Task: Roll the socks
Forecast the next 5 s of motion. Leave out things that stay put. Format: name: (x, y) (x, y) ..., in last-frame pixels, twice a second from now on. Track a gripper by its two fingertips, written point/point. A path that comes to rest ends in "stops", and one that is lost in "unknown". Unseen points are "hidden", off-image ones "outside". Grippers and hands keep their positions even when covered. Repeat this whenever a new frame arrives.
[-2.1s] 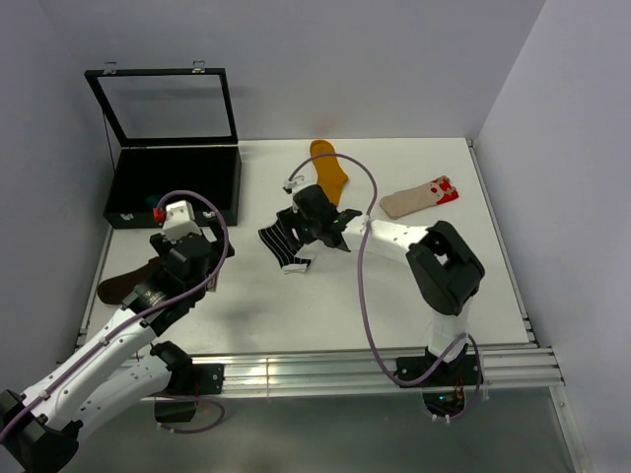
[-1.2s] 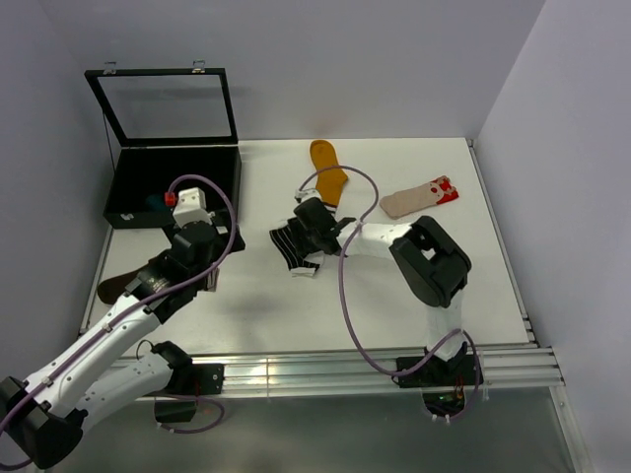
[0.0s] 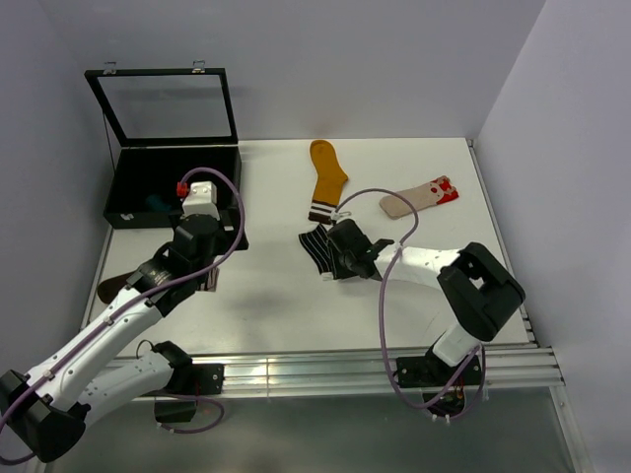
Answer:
black sock with white stripes: (326, 252) (285, 260) (298, 258) (312, 257) (323, 256) (323, 257) (321, 258) (317, 258) (313, 255) (311, 256) (308, 257)
robot's left gripper: (204, 228)/(241, 225) (202, 233)/(239, 230) (184, 225)/(220, 216) (186, 227)/(222, 217) (188, 229)/(223, 220) (189, 230)/(224, 221) stops
robot's right gripper: (334, 271)/(344, 269) (295, 278)/(305, 273) (265, 248)/(273, 242) (274, 242)/(283, 238) (322, 239)/(338, 239) (316, 269)/(333, 261) (302, 274)/(316, 266) (296, 279)/(311, 267) (296, 291)/(309, 275) (295, 279)/(304, 267) (297, 274)/(297, 274)

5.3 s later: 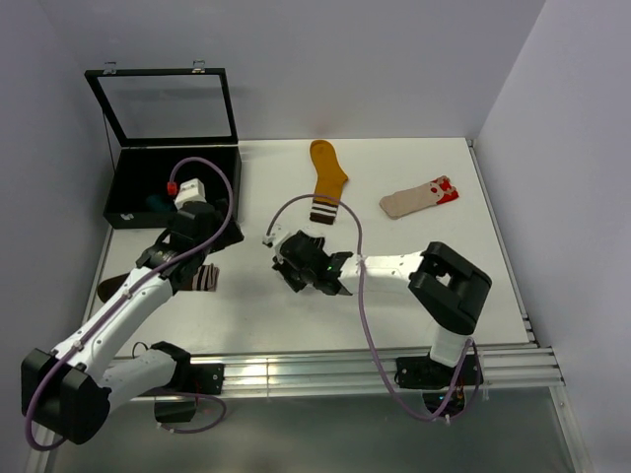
black sock with white stripes: (307, 257) (305, 254) (307, 252) (308, 250) (309, 249) (311, 248) stops
robot's left gripper: (207, 238)/(238, 227) (241, 257)/(270, 246) (256, 265)/(283, 255) (268, 267)/(291, 256) (275, 263)/(295, 253) (278, 261)/(296, 252) (288, 258)/(293, 255) (292, 255)/(292, 255) (293, 254)/(293, 254) (293, 254)/(293, 254) (284, 256)/(290, 254)
robot's right gripper: (288, 275)/(288, 275) (294, 271)/(294, 271) (297, 271)/(297, 271) (297, 270)/(297, 270) (297, 267)/(297, 267) (299, 262)/(299, 262) (300, 261)/(300, 261) (299, 257)/(307, 256) (292, 273)/(308, 264) (298, 266)/(306, 261) (298, 267)/(298, 267)

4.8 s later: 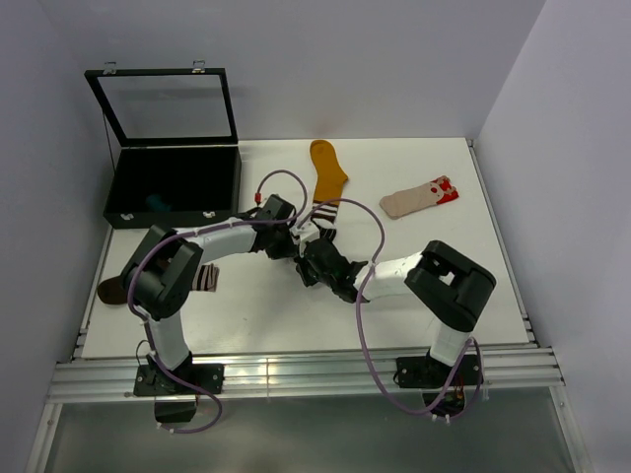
robot's left gripper: (291, 254)/(293, 254) (270, 255)/(281, 250) (271, 263)/(282, 258) (277, 266)/(286, 262) (283, 259)/(291, 255) (282, 256)/(291, 252) (283, 254)/(291, 250) (273, 265)/(285, 259) (278, 262)/(291, 256) (285, 256)/(296, 250) (290, 250)/(300, 245)

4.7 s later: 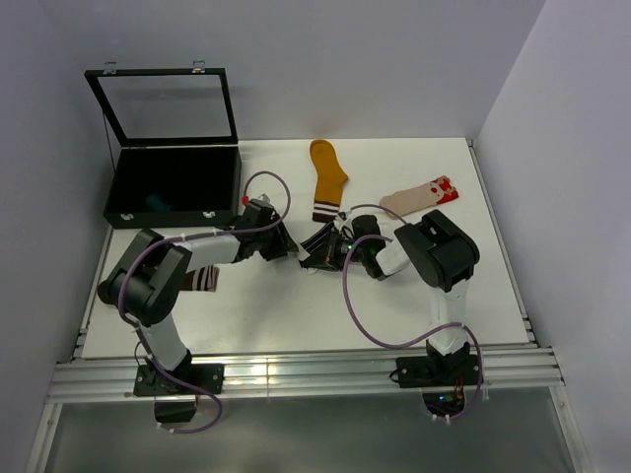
robot's left gripper: (287, 253)/(298, 247) (293, 249)/(301, 246) (295, 248)/(301, 246) (295, 248)/(301, 246) (295, 248)/(301, 246) (295, 248)/(301, 247) (295, 248)/(302, 246) (274, 254)/(289, 248) (278, 259)/(293, 250) (285, 261)/(300, 253) (291, 254)/(305, 247)

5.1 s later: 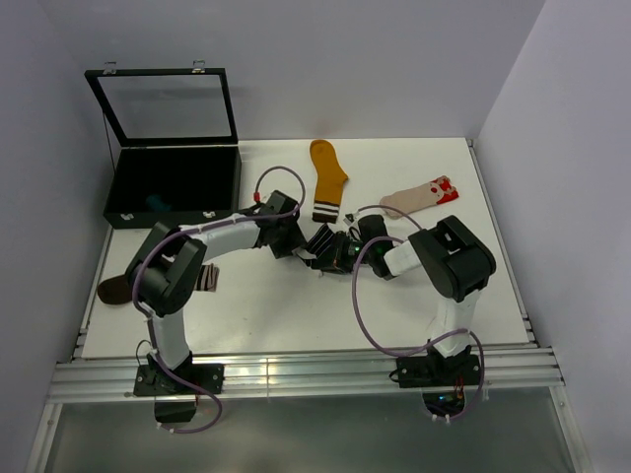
robot's left gripper: (292, 253)/(305, 246) (274, 265)/(289, 254) (283, 262)/(296, 250) (289, 257)/(299, 249) (296, 252)/(303, 247) (299, 251)/(301, 249) (299, 250)/(301, 249) (300, 250)/(302, 249) (300, 250)/(302, 249) (291, 254)/(303, 248) (281, 256)/(294, 246)
robot's right gripper: (313, 265)/(314, 266) (313, 265)/(314, 265) (312, 263)/(313, 264) (311, 263)/(312, 264) (311, 263)/(313, 264) (308, 261)/(316, 262) (303, 260)/(314, 252) (300, 264)/(310, 254) (304, 267)/(313, 260) (311, 263)/(311, 263) (311, 266)/(312, 266)

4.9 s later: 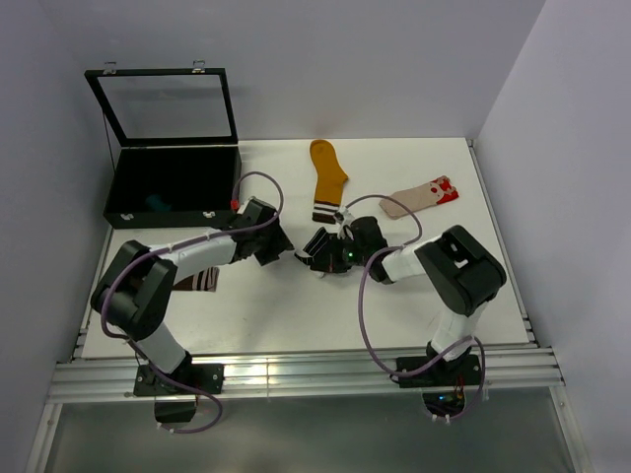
robot's left gripper: (279, 256)/(293, 247) (289, 262)/(303, 252) (297, 257)/(305, 251) (301, 255)/(304, 254) (300, 254)/(303, 252) (300, 254)/(303, 253) (300, 254)/(303, 252) (287, 255)/(300, 248) (286, 257)/(300, 248) (290, 260)/(304, 251) (296, 257)/(304, 252)
robot's right gripper: (312, 266)/(312, 266) (313, 266)/(313, 266) (314, 266)/(314, 266) (317, 260)/(322, 262) (310, 252)/(322, 247) (303, 266)/(315, 257) (311, 262)/(311, 262) stops

